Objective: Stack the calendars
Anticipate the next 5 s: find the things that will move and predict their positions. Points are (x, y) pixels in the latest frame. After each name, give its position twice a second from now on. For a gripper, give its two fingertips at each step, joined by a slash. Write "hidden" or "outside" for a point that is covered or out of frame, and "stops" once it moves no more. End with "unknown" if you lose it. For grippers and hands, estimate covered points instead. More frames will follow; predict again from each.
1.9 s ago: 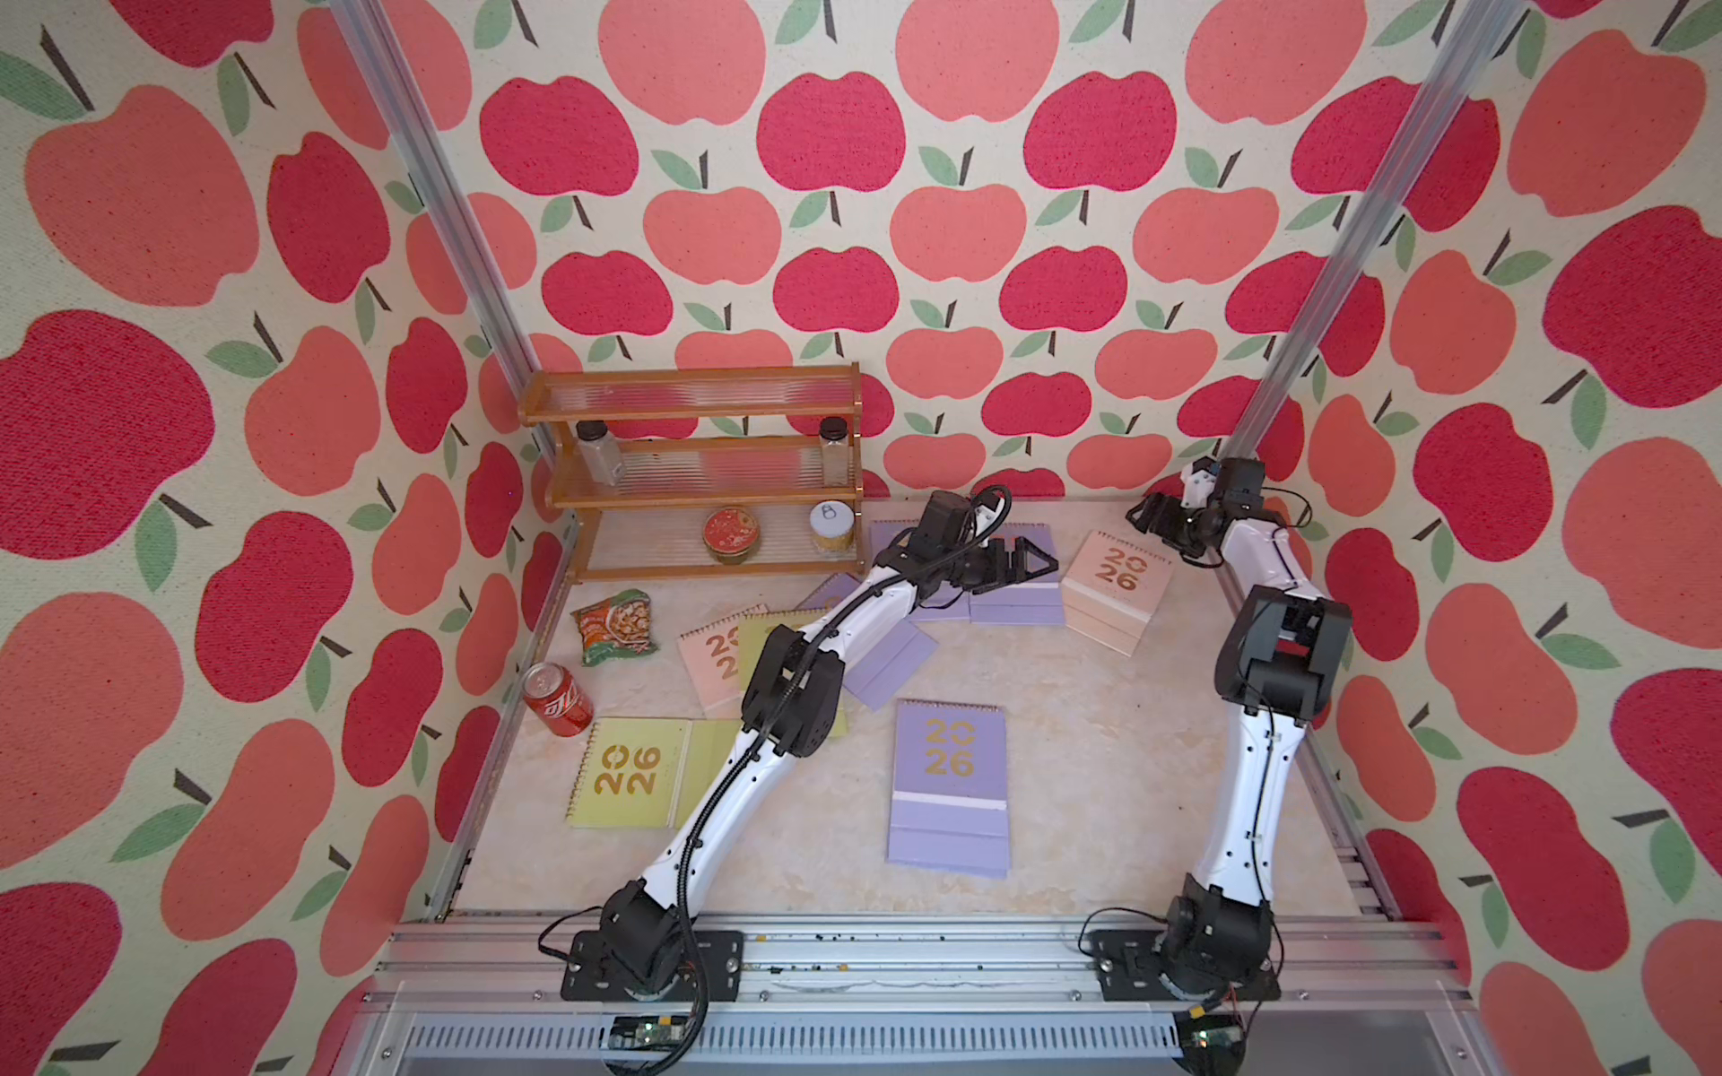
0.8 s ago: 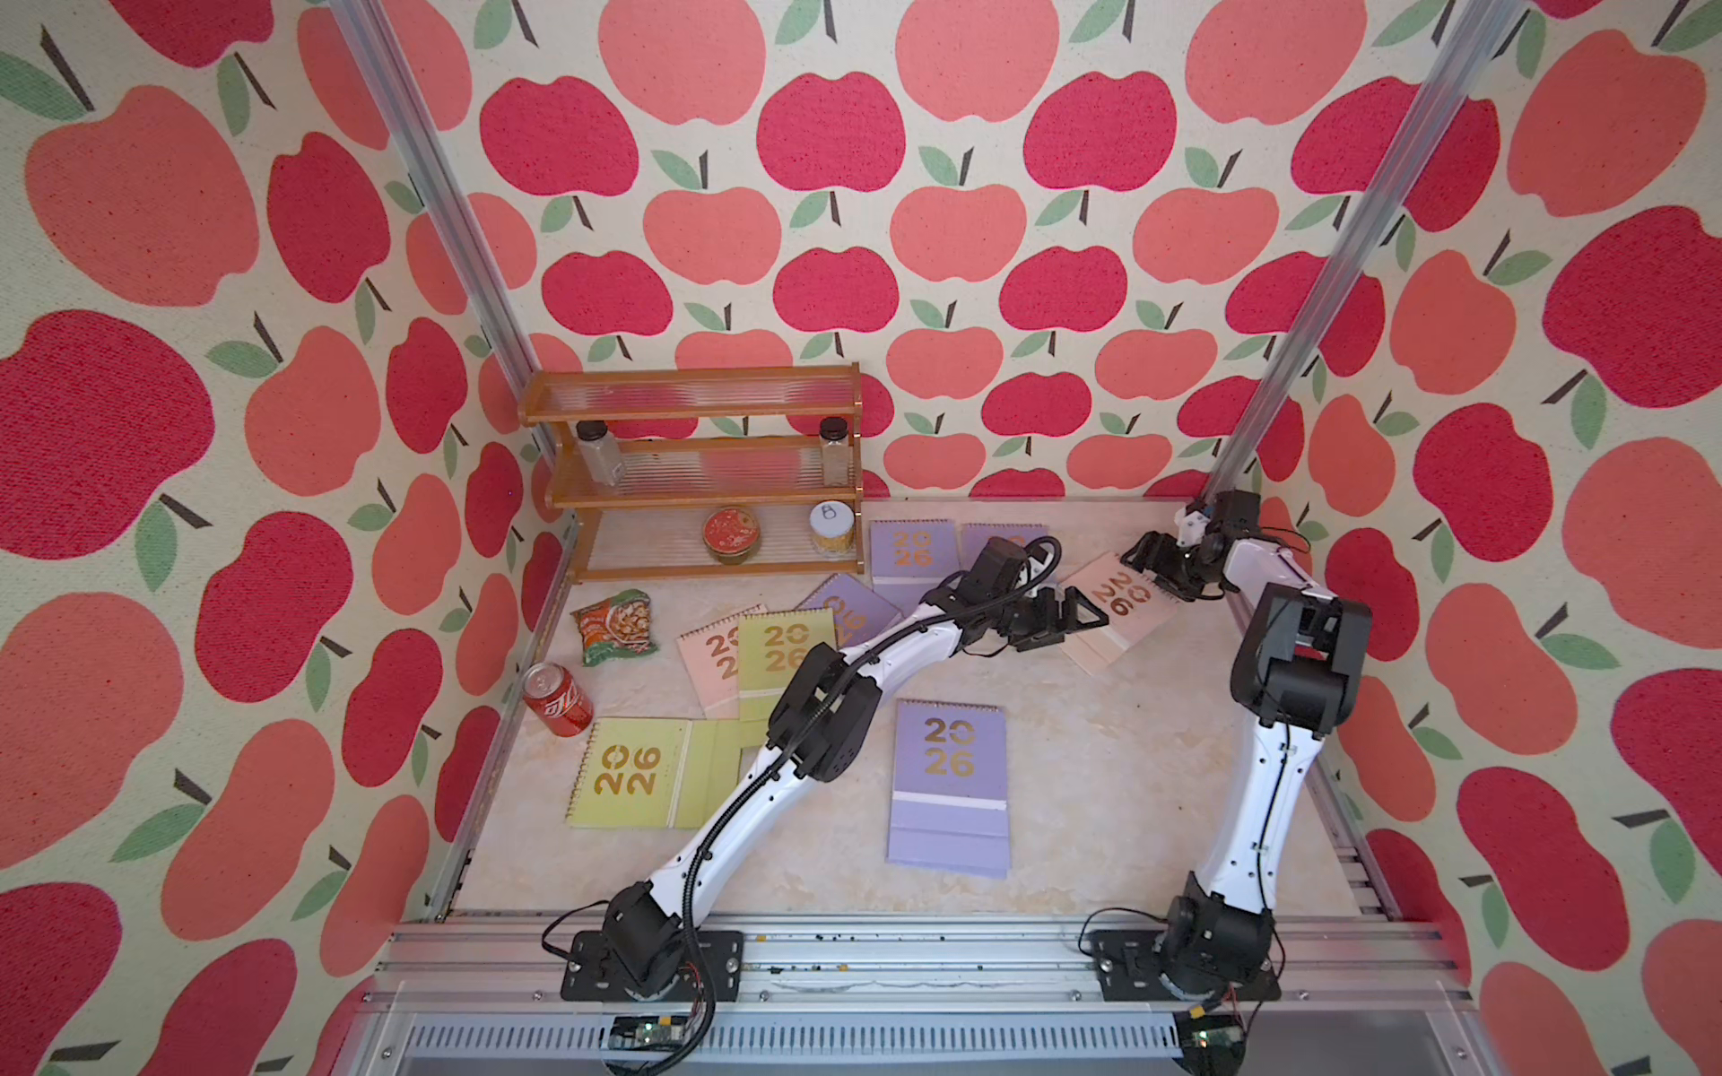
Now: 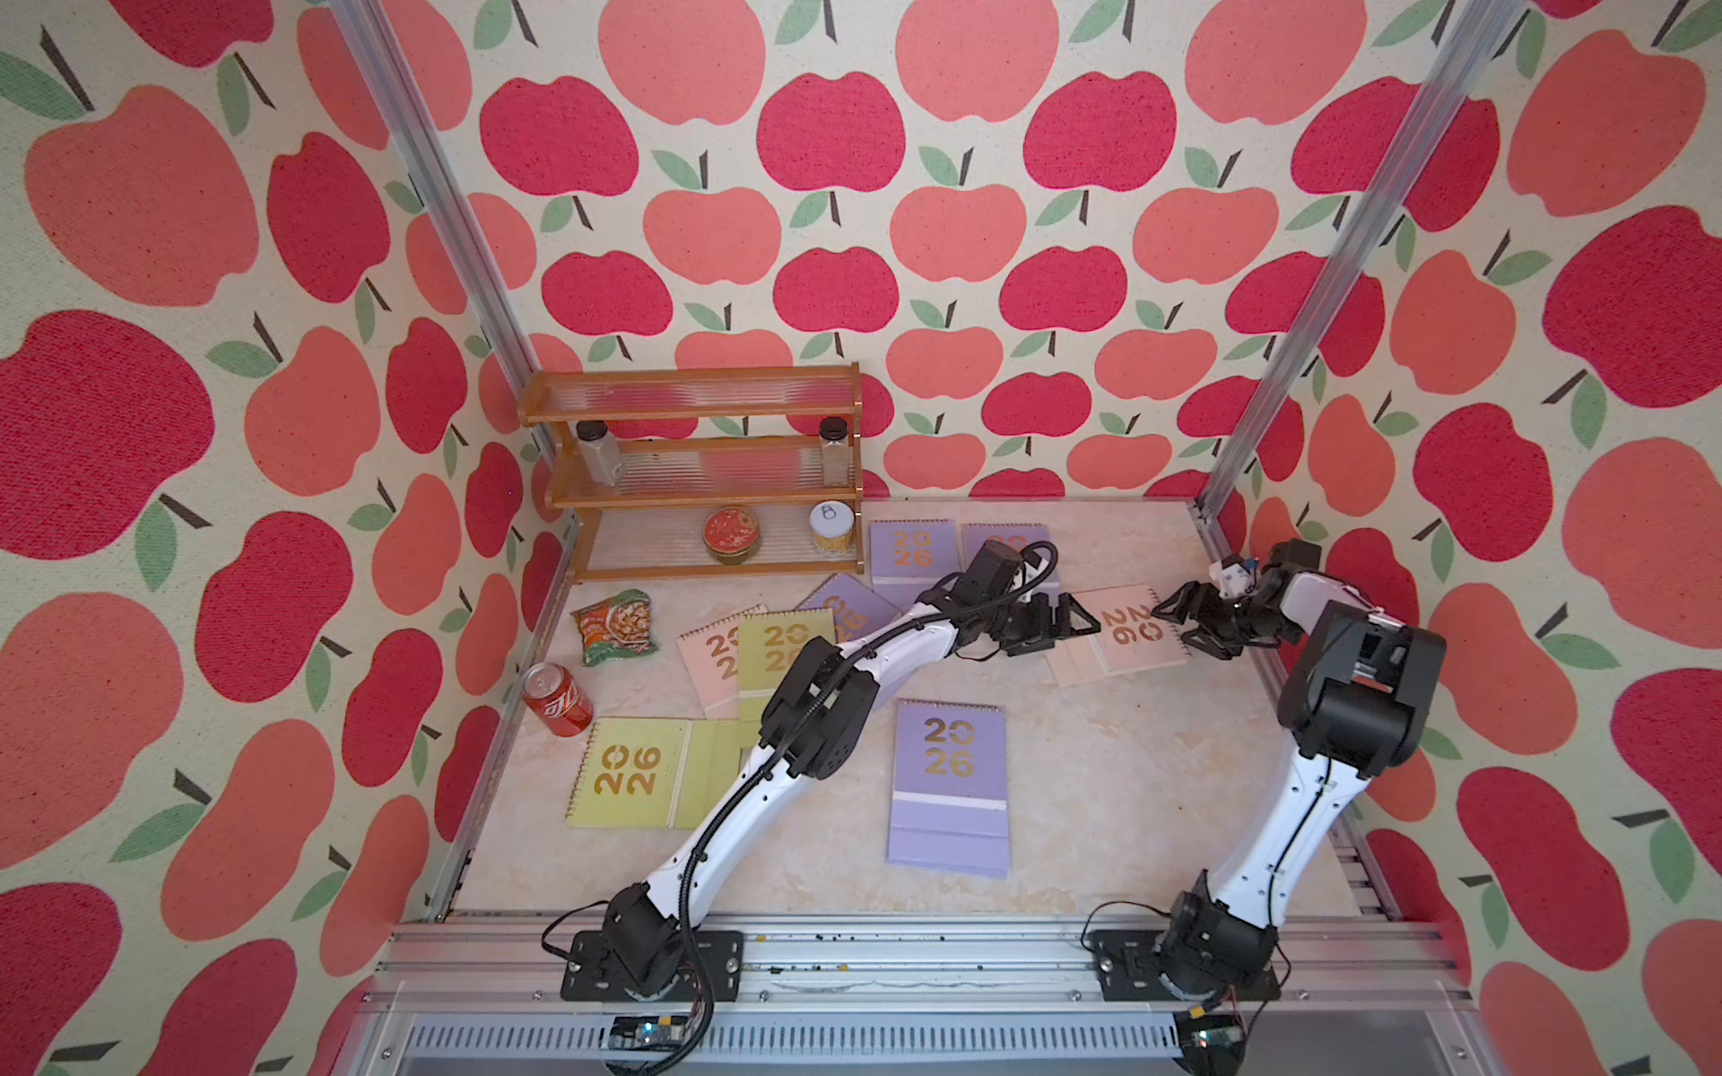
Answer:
pink 2026 calendar: (1111, 632) (1107, 634) (1089, 638) (1084, 640) (1085, 640) (1086, 640) (1089, 639) (1097, 631) (1114, 624) (1129, 608) (1096, 574)
robot's left gripper: (1057, 642)/(1099, 628) (1055, 644)/(1098, 630) (1057, 646)/(1098, 631) (1062, 651)/(1103, 634) (1063, 652)/(1103, 634) (1063, 651)/(1103, 633) (1065, 651)/(1104, 633) (1070, 648)/(1109, 631) (1072, 653)/(1111, 637) (1073, 596)/(1112, 584) (958, 517)/(986, 509)
robot's right gripper: (1154, 613)/(1183, 638) (1157, 624)/(1181, 649) (1141, 640)/(1157, 665) (1148, 652)/(1177, 682) (1145, 656)/(1172, 687) (1132, 644)/(1152, 669) (1134, 651)/(1141, 673) (1146, 649)/(1148, 654) (1156, 645)/(1159, 651) (1187, 617)/(1192, 622) (1157, 577)/(1160, 581)

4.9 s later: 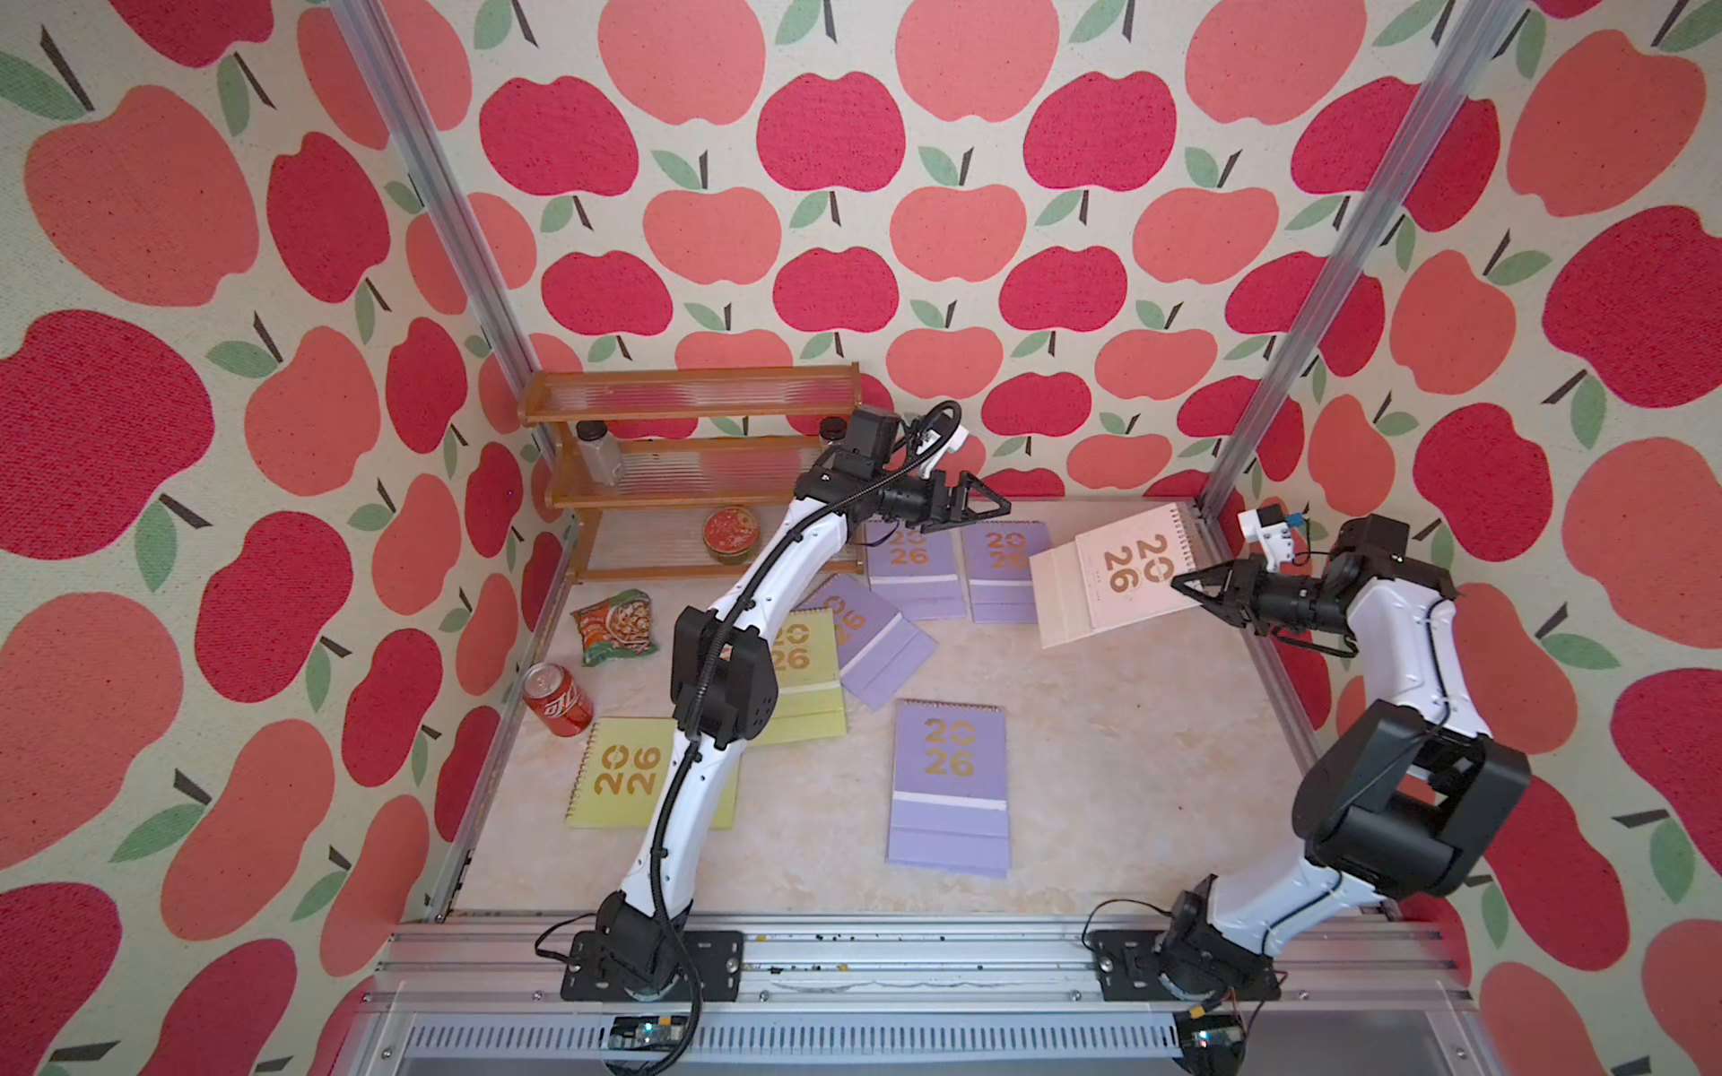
pink 2026 calendar: (1117, 576) (1014, 568) (980, 579) (946, 590) (919, 592) (910, 561) (920, 551) (930, 536) (944, 536) (953, 552) (952, 565)
robot's left gripper: (981, 517)/(1010, 509) (927, 495)/(945, 499) (907, 504)/(915, 514) (934, 562)/(939, 570) (928, 566)/(928, 567) (893, 527)/(894, 527) (911, 523)/(913, 523) (912, 510)/(914, 508) (926, 517)/(928, 515) (934, 528)/(936, 527) (904, 525)/(913, 522)
robot's right gripper: (1174, 582)/(1177, 587) (1087, 565)/(1087, 567) (1020, 580)/(1019, 580) (1001, 580)/(999, 579) (1000, 579)/(998, 579) (1036, 571)/(1040, 573) (1013, 547)/(1022, 543) (997, 543)/(1006, 538) (997, 528)/(1000, 525) (986, 530)/(986, 530) (983, 539)/(983, 539)

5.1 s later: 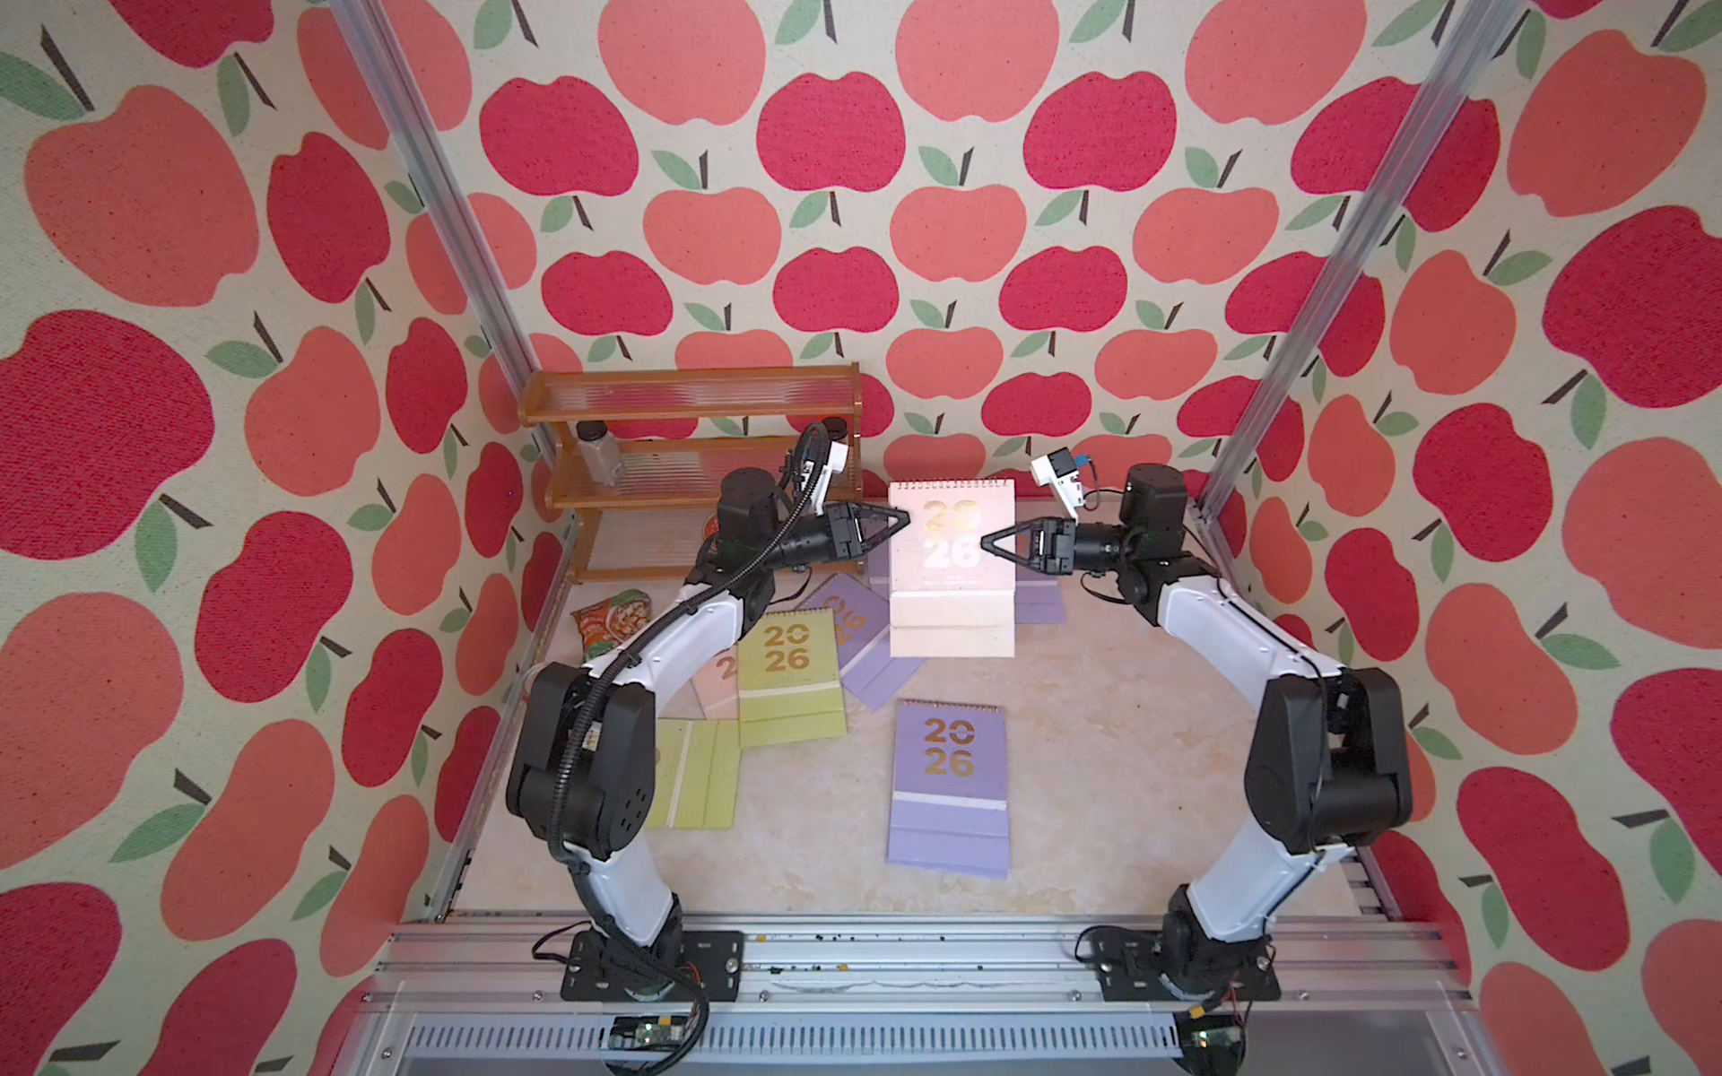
pink 2026 calendar: (952, 568) (944, 584) (947, 594) (939, 588) (936, 586) (938, 622) (951, 711) (950, 751) (947, 761) stops
robot's left gripper: (900, 521)/(908, 519) (906, 527)/(907, 527) (910, 535)/(911, 535) (898, 528)/(900, 528) (899, 526)/(900, 526) (892, 530)/(902, 528) (836, 519)/(853, 522) (847, 548)/(865, 547) stops
robot's right gripper: (983, 542)/(983, 542) (974, 554)/(973, 553) (974, 567)/(972, 564) (977, 586)/(975, 582) (977, 574)/(976, 572) (975, 598)/(975, 598) (989, 694)/(991, 697) (983, 736)/(985, 740) (981, 745)/(983, 749) stops

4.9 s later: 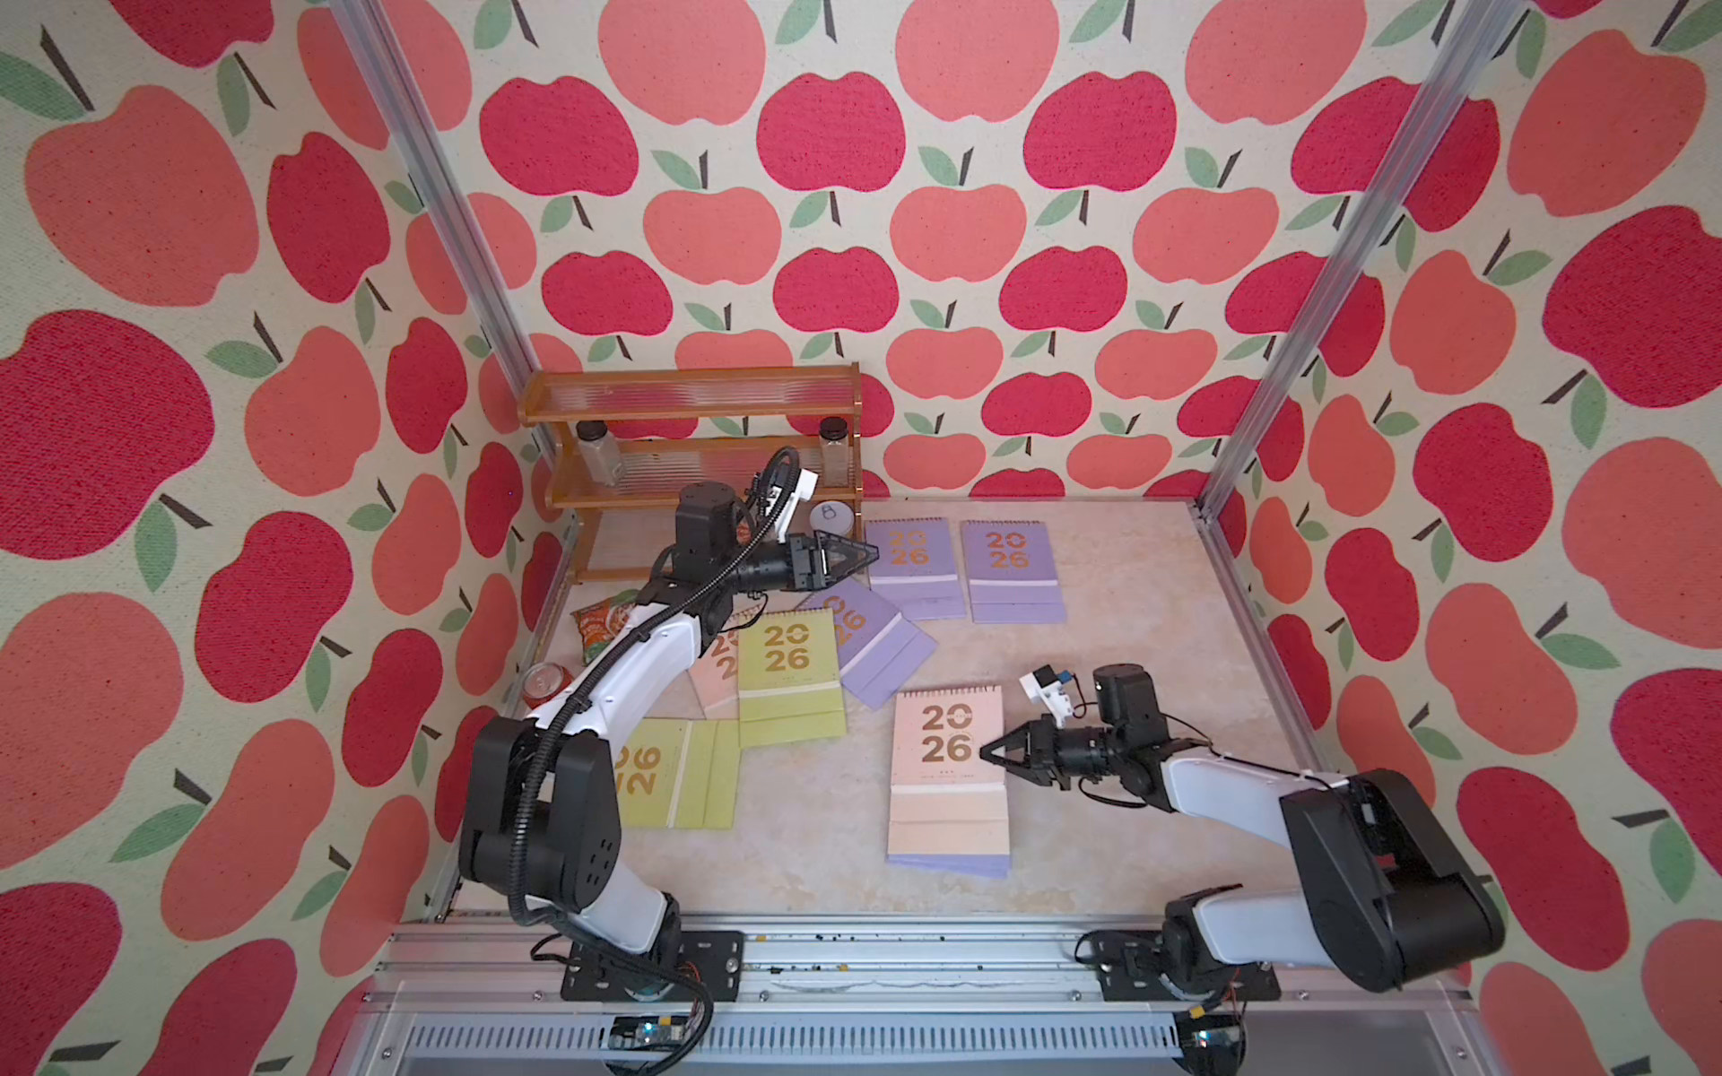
robot's left gripper: (857, 555)/(875, 553) (857, 555)/(875, 553) (858, 555)/(875, 554) (879, 556)/(908, 555) (943, 550)/(984, 546) (961, 546)/(1004, 540) (953, 562)/(997, 554) (968, 565)/(1010, 551) (974, 569)/(1014, 552) stops
robot's right gripper: (982, 754)/(985, 758) (985, 761)/(993, 770) (992, 761)/(1005, 771) (1029, 704)/(1061, 720) (1072, 562)/(1109, 579) (1054, 552)/(1085, 569) (1044, 554)/(1073, 569) (1028, 559)/(1059, 573) (1033, 558)/(1058, 574) (1060, 568)/(1069, 587) (1063, 575)/(1067, 591)

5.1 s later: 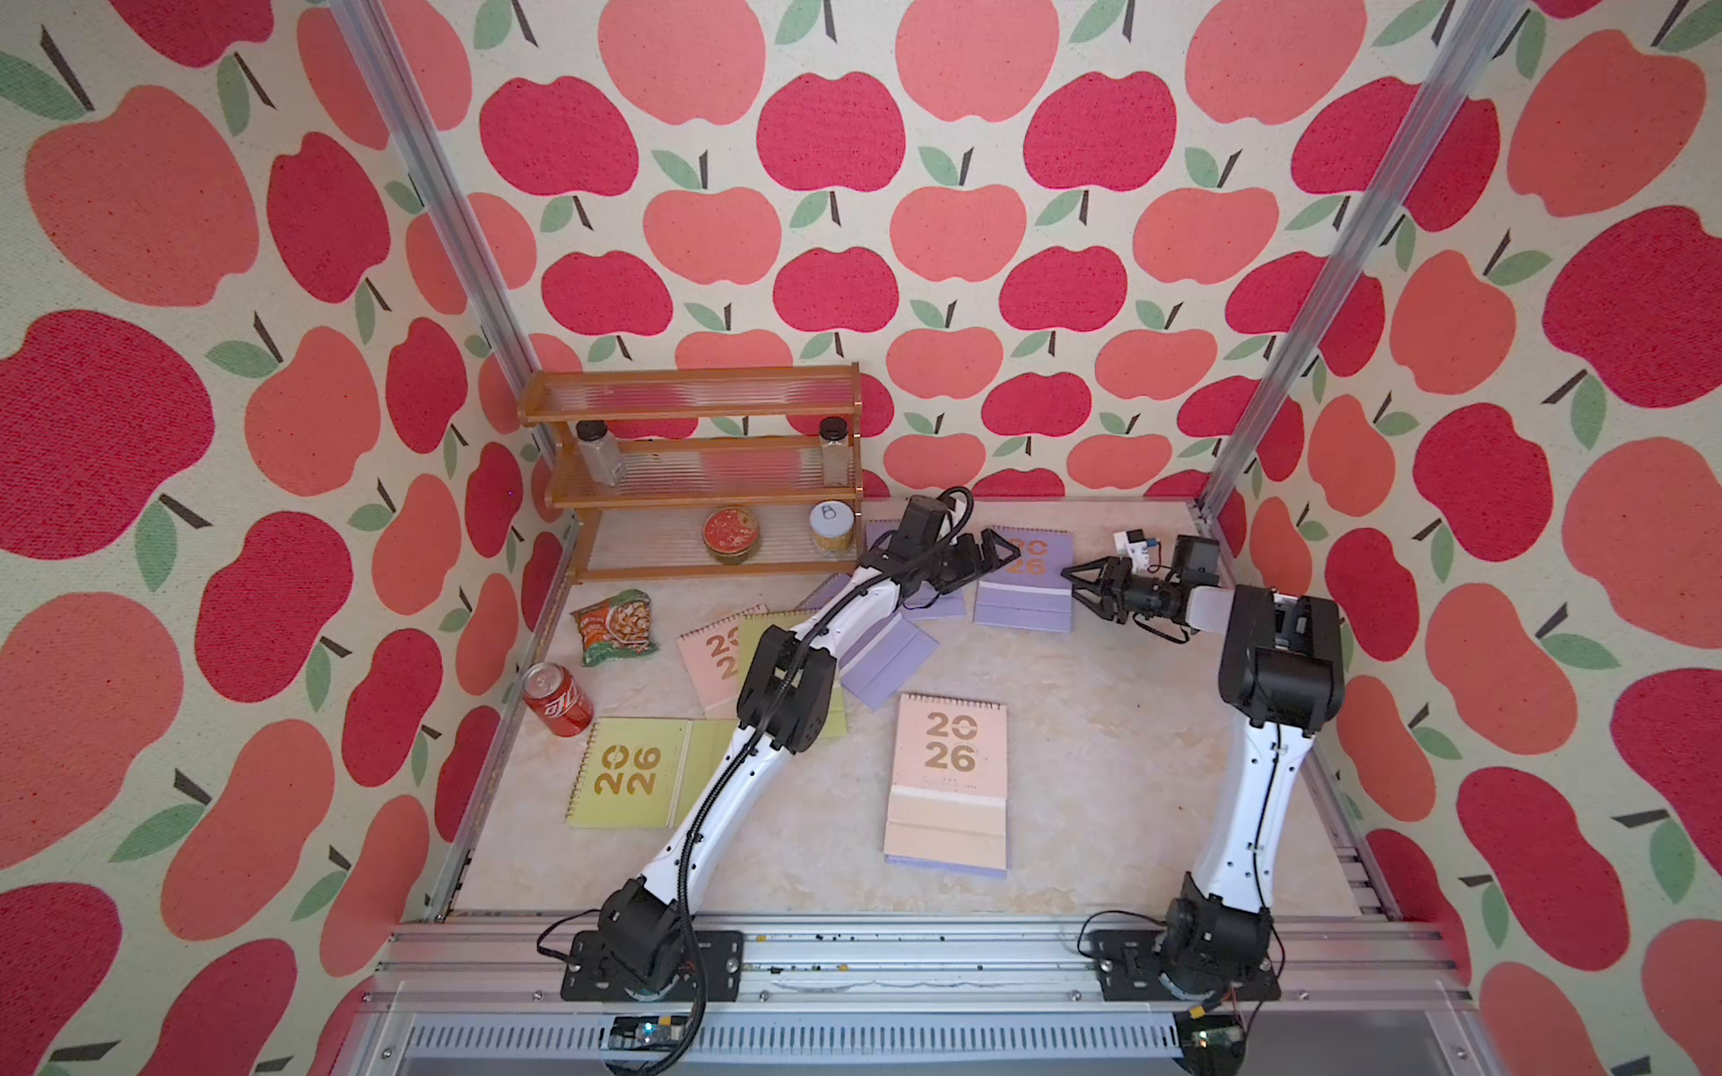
purple 2026 calendar: (1023, 578) (1030, 573) (1046, 560) (1060, 541) (1006, 516) (926, 522) (896, 533) (893, 543) (915, 554) (938, 571) (941, 574)
robot's left gripper: (982, 573)/(1020, 554) (990, 576)/(1027, 558) (992, 583)/(1033, 571) (940, 429)/(989, 427) (835, 487)/(871, 484) (832, 500)/(859, 497) (846, 502)/(859, 497) (852, 502)/(853, 501) (877, 509)/(878, 509) (905, 523)/(906, 523) (906, 523)/(907, 523)
robot's right gripper: (1063, 572)/(1067, 588) (1063, 573)/(1065, 581) (1071, 573)/(1073, 577) (1094, 547)/(1097, 551) (1049, 525)/(1050, 526) (971, 527)/(970, 529) (945, 534)/(944, 536) (941, 553)/(941, 556) (1001, 553)/(1000, 544) (986, 564)/(983, 555) (973, 564)/(972, 561)

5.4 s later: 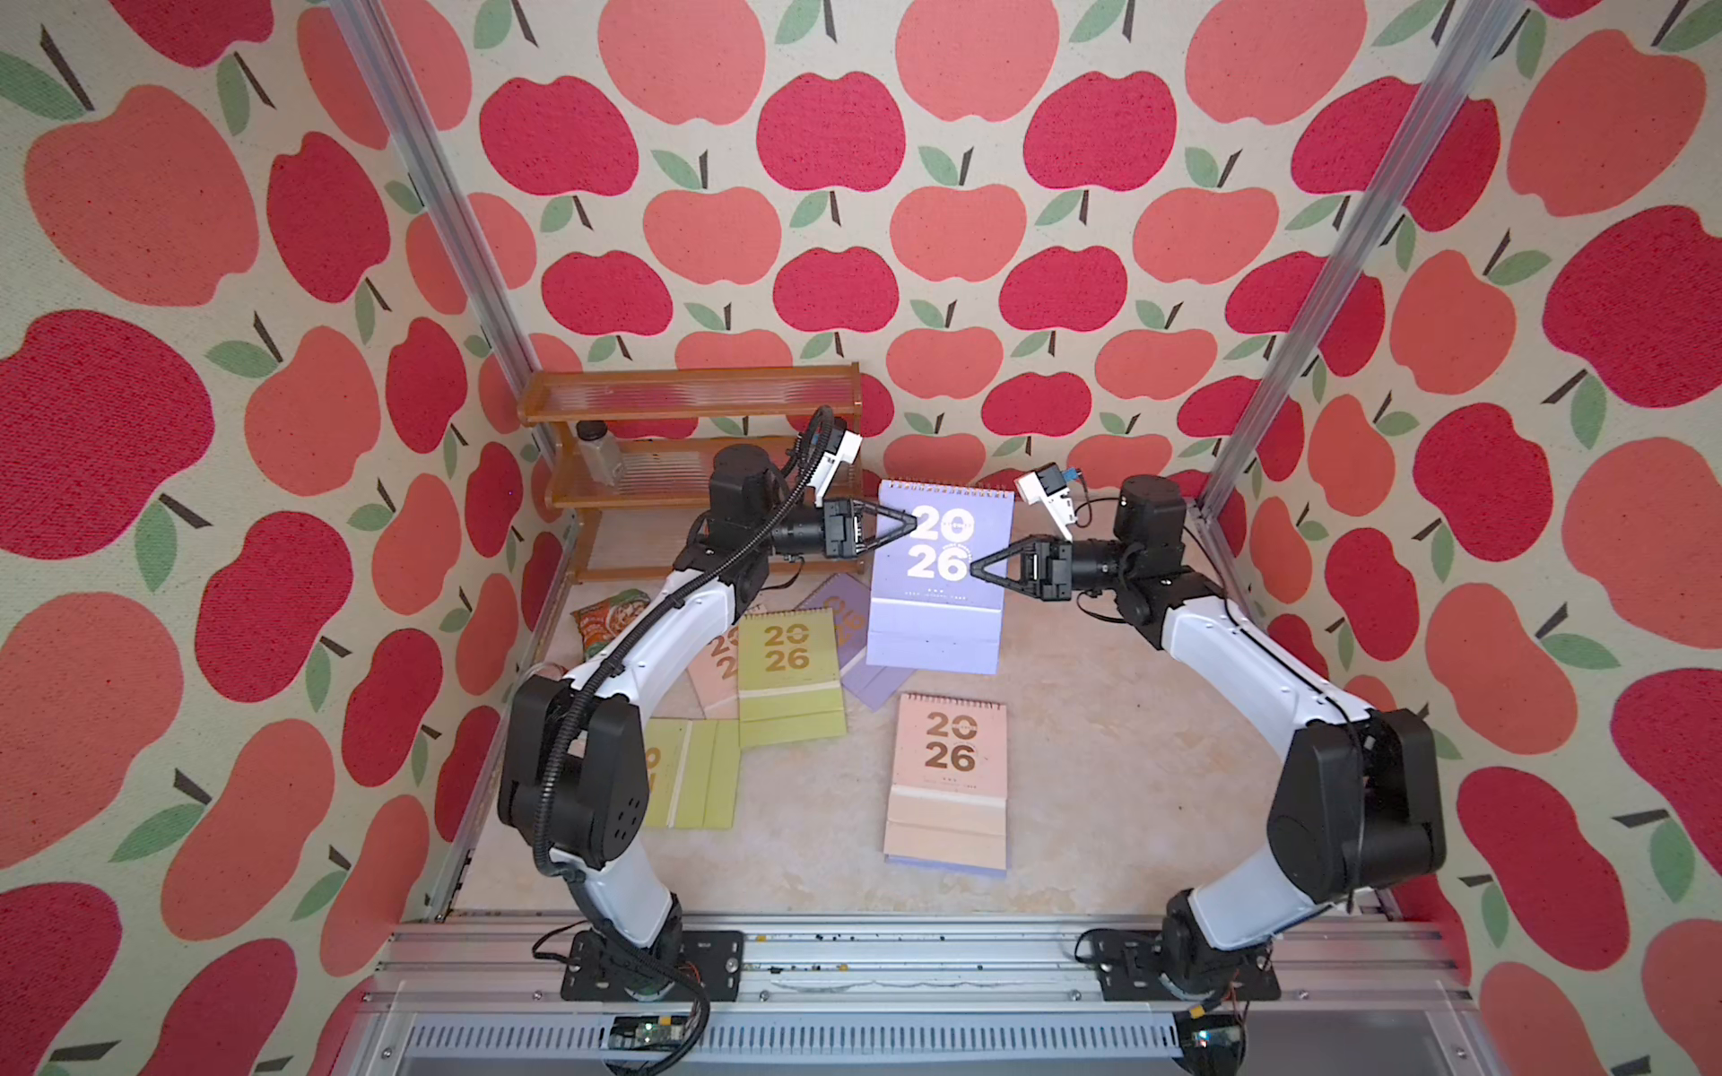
purple 2026 calendar: (939, 576) (952, 648) (952, 734) (949, 748) (948, 761) (950, 775) stops
robot's left gripper: (905, 523)/(913, 523) (852, 504)/(870, 502) (846, 518)/(865, 514) (852, 521)/(869, 515) stops
robot's right gripper: (972, 568)/(972, 567) (986, 632)/(986, 632) (983, 717)/(984, 719) (976, 735)/(977, 738) (978, 747)/(979, 750) (979, 755)/(981, 758) (977, 757)/(979, 760) (976, 757)/(982, 766) (976, 754)/(989, 769) (979, 752)/(997, 769) (986, 753)/(1011, 773)

